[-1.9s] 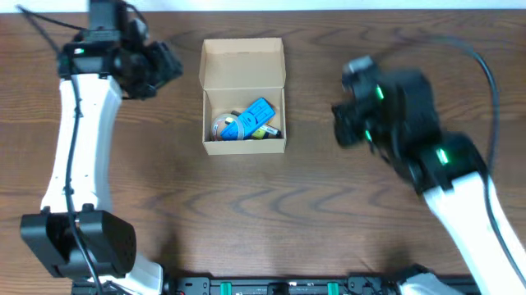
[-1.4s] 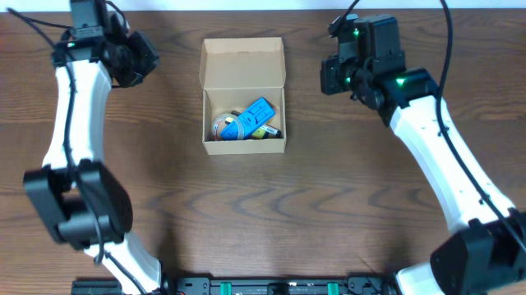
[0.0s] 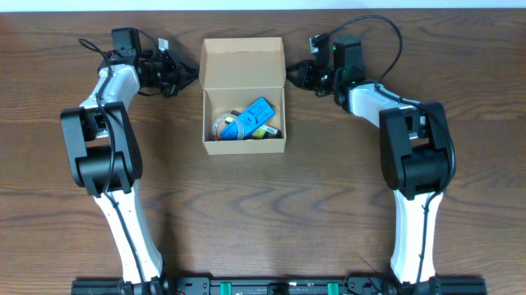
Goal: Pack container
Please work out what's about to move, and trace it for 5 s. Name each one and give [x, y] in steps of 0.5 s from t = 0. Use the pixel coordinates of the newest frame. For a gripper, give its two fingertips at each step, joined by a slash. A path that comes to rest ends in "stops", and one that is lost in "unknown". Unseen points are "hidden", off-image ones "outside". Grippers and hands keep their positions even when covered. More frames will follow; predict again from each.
cardboard box with hinged lid: [243, 96] [243, 90] [244, 93] [245, 107] [245, 116] [245, 122] stops
robot's left gripper: [198, 73]/[199, 73] [209, 66]/[209, 66] [210, 69]/[210, 68] [211, 75]/[211, 75] [198, 93]/[199, 93] [188, 98]/[188, 97] [186, 98]/[187, 98] [178, 102]/[195, 95] [148, 98]/[183, 82] [120, 80]/[165, 69] [116, 156]/[165, 145]
robot's right gripper: [283, 71]/[283, 71] [274, 60]/[274, 60] [273, 63]/[273, 63] [277, 61]/[277, 61] [258, 99]/[258, 99] [249, 123]/[249, 123] [248, 127]/[248, 127] [232, 122]/[256, 107] [237, 118]/[269, 96] [302, 130]/[336, 98] [333, 193]/[368, 155]

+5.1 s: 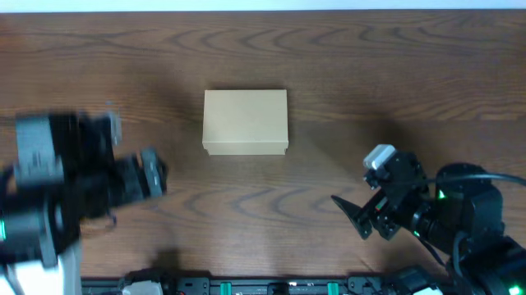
robot's left gripper: [118, 176]/[167, 166] [130, 233]/[176, 222] [118, 231]/[161, 214] [106, 202]/[151, 186] [120, 201]/[162, 191] [131, 203]/[173, 200] [135, 205]/[177, 205] stops
robot's right gripper: [334, 197]/[370, 160] [334, 199]/[370, 161] [334, 199]/[370, 162] [334, 199]/[370, 162] [334, 199]/[370, 162] [334, 199]/[370, 162] [334, 199]/[370, 162] [334, 199]/[370, 162] [357, 193]/[401, 168] [360, 194]/[403, 181] [360, 194]/[401, 188]

